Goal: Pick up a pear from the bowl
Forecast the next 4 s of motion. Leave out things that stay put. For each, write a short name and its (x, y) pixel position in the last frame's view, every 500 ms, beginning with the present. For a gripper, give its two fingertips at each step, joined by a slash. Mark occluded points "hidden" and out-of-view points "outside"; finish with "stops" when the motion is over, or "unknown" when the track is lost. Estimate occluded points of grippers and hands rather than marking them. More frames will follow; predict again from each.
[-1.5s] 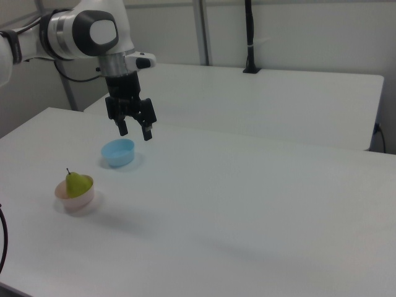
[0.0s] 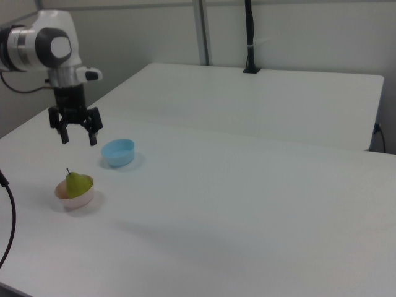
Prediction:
green pear: (78, 186) (78, 186) (78, 186) (78, 181) (86, 177) (114, 174) (139, 173) (145, 188) (148, 198)
gripper: (94, 145)/(68, 143) (85, 171)/(62, 170) (84, 184)/(68, 184) (83, 183)/(68, 184) (83, 168)/(68, 169) (111, 156)/(96, 155) (147, 175)/(131, 173) (155, 193)/(138, 191) (161, 170)/(136, 169)

